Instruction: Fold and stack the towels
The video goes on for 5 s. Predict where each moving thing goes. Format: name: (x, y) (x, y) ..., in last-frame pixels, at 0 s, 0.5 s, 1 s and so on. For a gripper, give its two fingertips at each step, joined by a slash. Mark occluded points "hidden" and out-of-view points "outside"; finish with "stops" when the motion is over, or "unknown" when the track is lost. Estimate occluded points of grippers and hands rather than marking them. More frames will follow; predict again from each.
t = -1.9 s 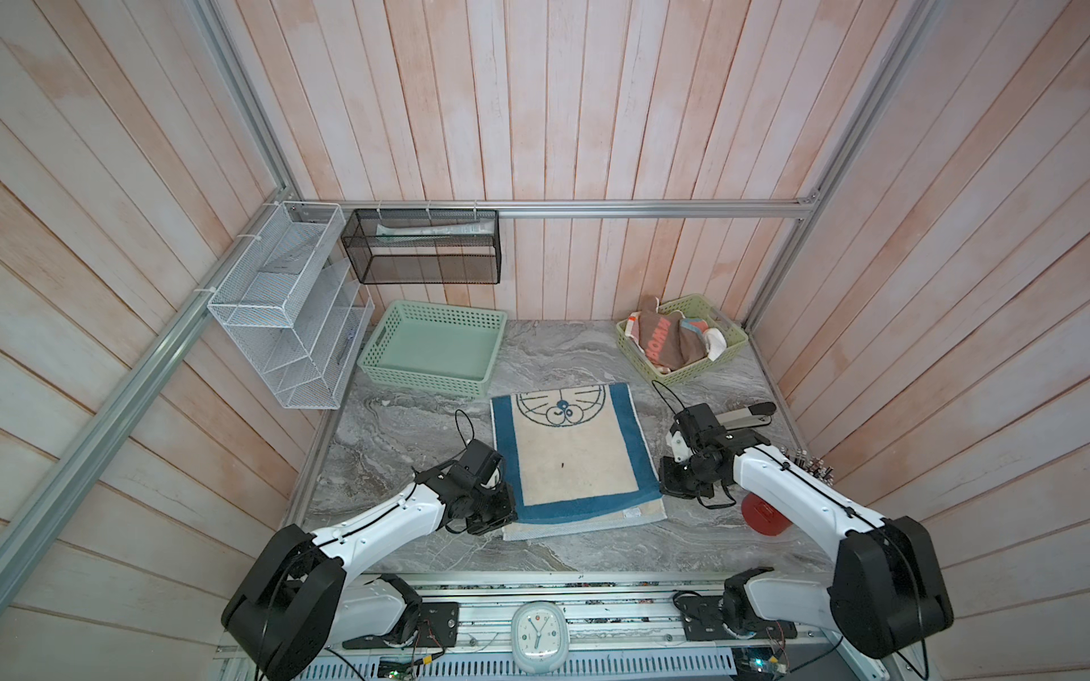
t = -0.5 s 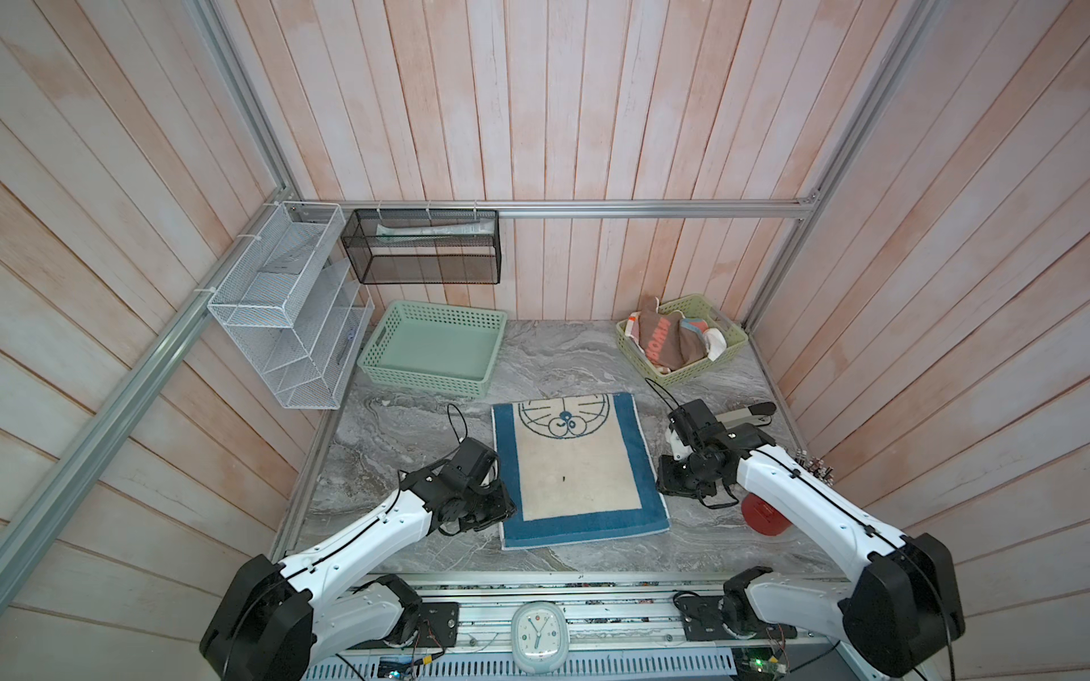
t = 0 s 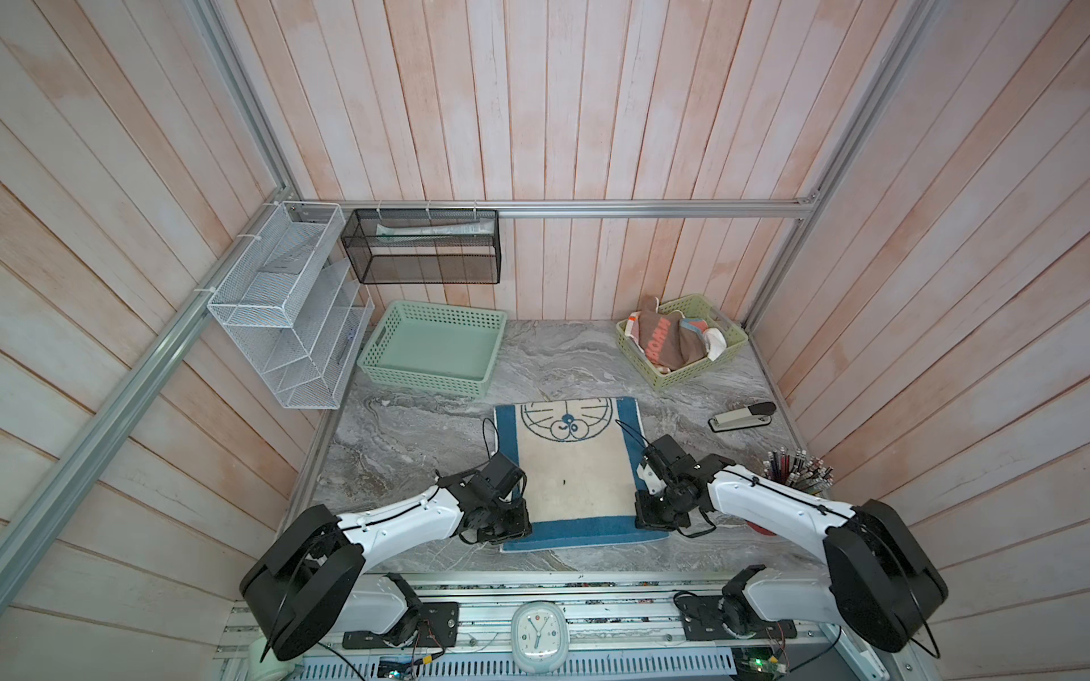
robot's left gripper: (518, 534)/(530, 531) (518, 445)/(537, 442) (500, 414)/(520, 411) (494, 411)/(516, 408) (514, 411)/(523, 410) (523, 410)/(523, 410) (522, 396)/(522, 396) (519, 387)/(520, 387) (508, 449)/(511, 449) (488, 471)/(500, 468) (492, 505)/(506, 496)
robot's right gripper: (637, 524)/(643, 525) (645, 423)/(659, 426) (631, 405)/(643, 406) (637, 420)/(640, 420) (644, 423)/(656, 424) (634, 410)/(640, 411) (637, 391)/(637, 391) (643, 385)/(643, 385) (649, 441)/(651, 441) (654, 458)/(669, 463) (646, 480)/(663, 485)

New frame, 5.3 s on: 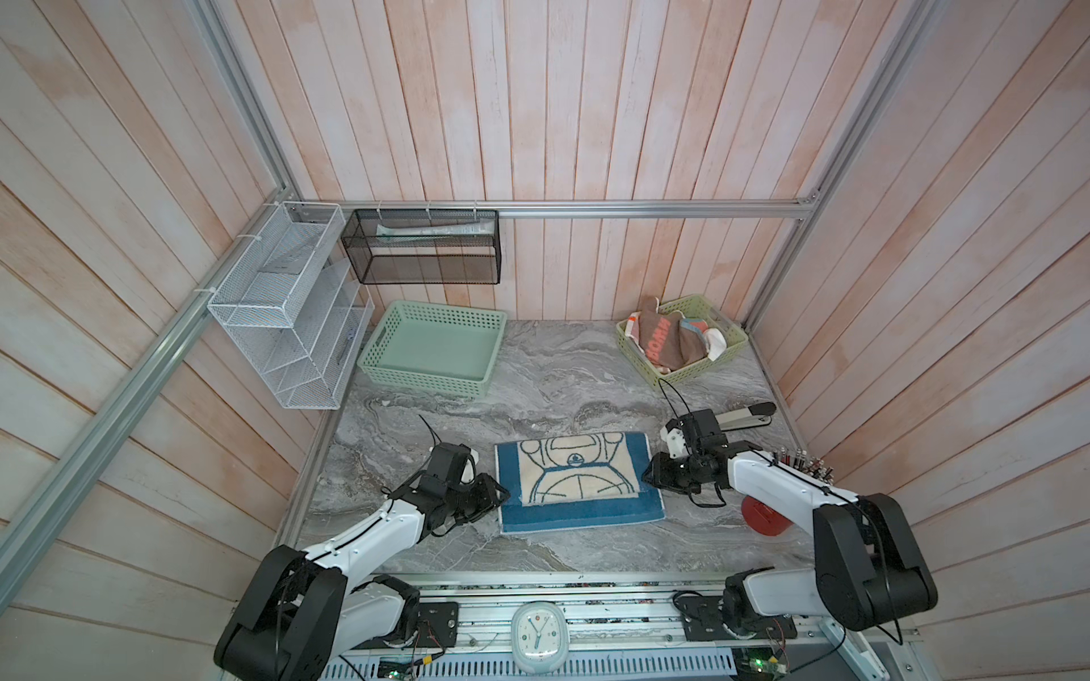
blue and cream cartoon towel: (579, 482) (580, 484) (581, 485) (582, 487) (582, 489) (583, 489) (586, 485) (542, 395) (528, 369) (571, 385) (538, 339)
mint green plastic basket: (434, 347) (434, 347) (434, 347) (434, 347) (434, 347) (434, 347) (434, 347) (434, 347) (445, 352) (484, 385) (479, 383)
robot's left gripper: (498, 502)/(508, 495) (508, 487)/(508, 487) (509, 485)/(509, 485) (505, 486)/(505, 486) (489, 533)/(505, 521) (502, 511)/(520, 498) (519, 484)/(519, 484) (501, 353)/(502, 353) (490, 373)/(490, 372) (534, 357)/(534, 357) (526, 294)/(526, 294)
robot's right gripper: (643, 478)/(657, 482) (650, 468)/(652, 468) (648, 477)/(648, 477) (661, 473)/(662, 473) (655, 499)/(672, 503) (635, 486)/(652, 488) (603, 430)/(618, 431) (575, 376)/(588, 377) (587, 403)/(600, 404) (618, 402)/(631, 405) (621, 403)/(634, 406)

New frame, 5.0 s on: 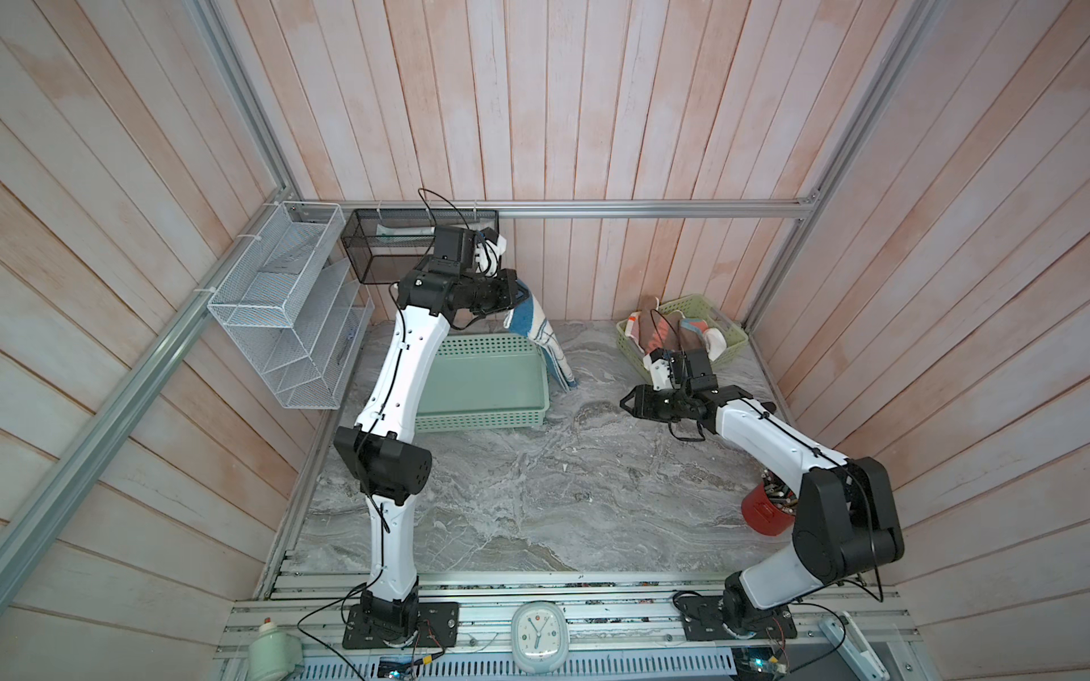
blue and cream cartoon towel: (538, 339) (514, 363) (511, 363) (504, 357) (499, 354) (496, 354) (493, 363) (490, 366) (486, 367) (480, 372) (472, 383)
robot's left gripper: (526, 294)/(526, 294) (474, 341)/(474, 341) (476, 345)/(477, 345) (458, 336)/(458, 336) (455, 337)/(455, 337) (449, 338)/(449, 338) (440, 364)/(440, 364) (437, 370)/(437, 369) (431, 371)/(432, 371) (426, 378)/(426, 378) (417, 384)/(422, 381)
robot's right gripper: (621, 403)/(634, 406) (566, 415)/(578, 417) (537, 394)/(546, 398) (540, 393)/(541, 393) stops

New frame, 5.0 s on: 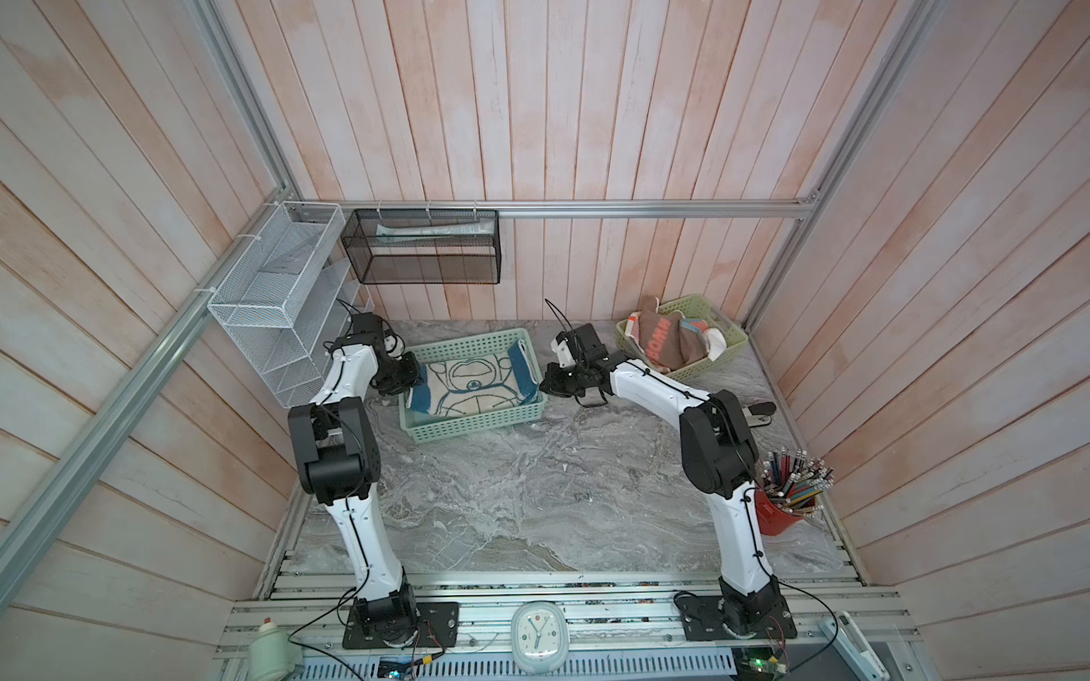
blue and cream cartoon towel: (472, 383) (472, 385) (471, 384) (456, 380) (442, 377) stops
mint green plastic basket: (470, 385) (470, 385) (469, 384) (454, 378) (440, 375) stops
brown and coral bear towel: (669, 337) (669, 337) (669, 337) (669, 337) (665, 312) (628, 328) (606, 367) (608, 394) (610, 415) (610, 417) (615, 403)
white towel: (700, 342) (700, 342) (700, 342) (700, 342) hidden (622, 385) (621, 397) (620, 417) (620, 432) (620, 432) (610, 427)
robot's left gripper: (417, 384)/(422, 381) (397, 365)/(413, 359) (559, 387)/(572, 389) (545, 401)/(557, 402) (523, 390)/(537, 391) (522, 366)/(536, 368) (513, 408)/(528, 408) (556, 412)/(576, 417) (534, 428)/(557, 432) (548, 416)/(552, 417) (565, 343)/(565, 343)
robot's right gripper: (540, 387)/(541, 387) (535, 341)/(548, 341) (665, 317)/(682, 321) (649, 326)/(659, 328) (663, 303)/(664, 304) (649, 267)/(650, 267) (639, 381)/(644, 381) (611, 383)/(625, 383) (633, 420)/(652, 420) (641, 419)/(660, 420) (652, 423)/(673, 425)

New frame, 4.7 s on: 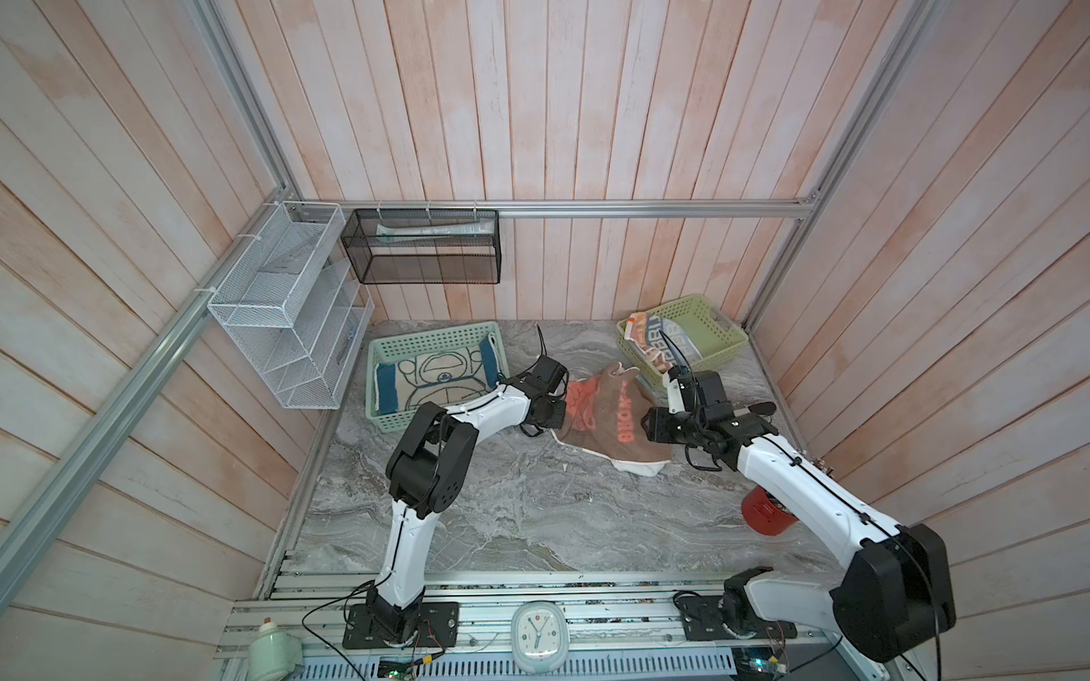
brown and coral bear towel: (610, 417) (594, 409) (530, 425) (491, 440) (505, 440) (516, 427) (583, 408) (608, 428) stops
white towel: (620, 432) (608, 426) (603, 422) (596, 405) (616, 352) (660, 345) (675, 342) stops
robot's left gripper: (551, 417)/(551, 417) (564, 289)/(564, 289) (506, 275)/(506, 275) (511, 361)/(511, 361) (529, 361)/(529, 361) (556, 336)/(556, 336) (616, 339)/(616, 339) (613, 363)/(613, 363) (609, 372)/(609, 372) stops
robot's right gripper: (643, 422)/(663, 423) (653, 426)/(674, 428) (628, 431)/(651, 432) (589, 413)/(592, 412) (675, 273)/(677, 273) (641, 329)/(661, 329) (653, 335)/(674, 331) (632, 403)/(647, 386) (614, 414)/(628, 397) (630, 415)/(647, 395) (619, 411)/(627, 403)

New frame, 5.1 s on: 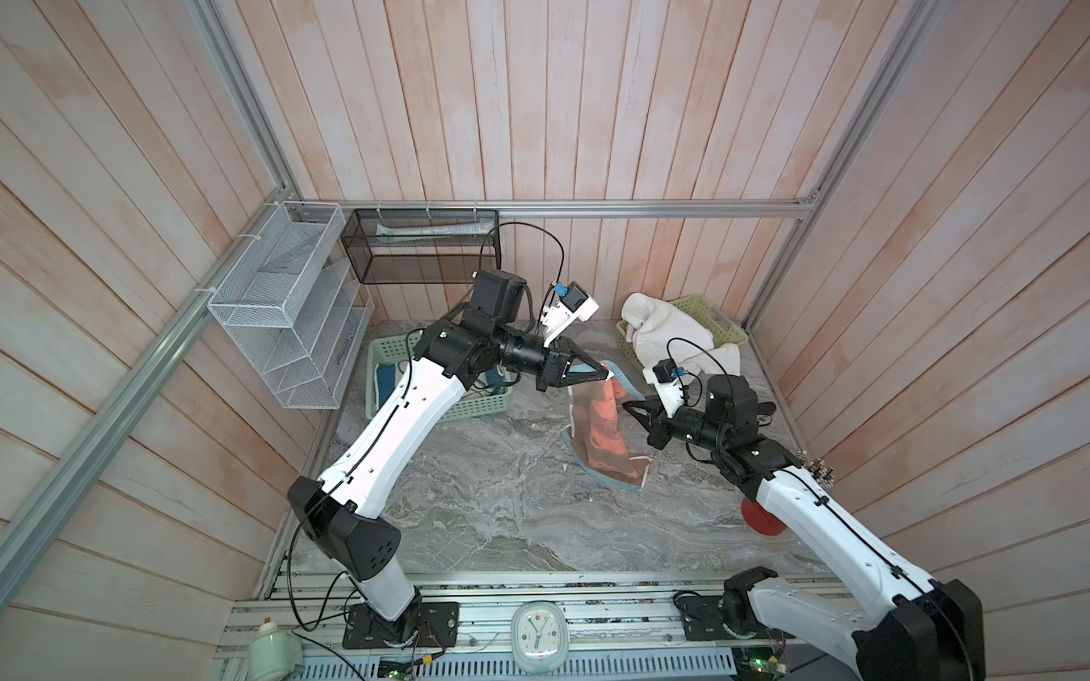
brown and coral bear towel: (606, 431) (635, 391) (640, 402) (599, 417) (578, 422) (579, 429) stops
robot's left gripper: (606, 375)/(606, 375) (601, 353)/(601, 353) (613, 300)/(613, 300) (538, 318)/(538, 318) (532, 357)/(532, 357) (518, 429)/(529, 433) (510, 445)/(522, 442) (519, 452)/(532, 446) (525, 446)/(537, 439) (532, 442)/(532, 442) (534, 427)/(534, 427)
robot's right gripper: (624, 403)/(625, 403) (702, 326)/(702, 326) (760, 281)/(761, 281) (631, 331)/(631, 331) (619, 352)/(619, 352) (625, 440)/(640, 436) (624, 444)/(641, 445) (619, 458)/(635, 461) (618, 453)/(628, 455) (624, 448)/(624, 448) (634, 430)/(634, 430)

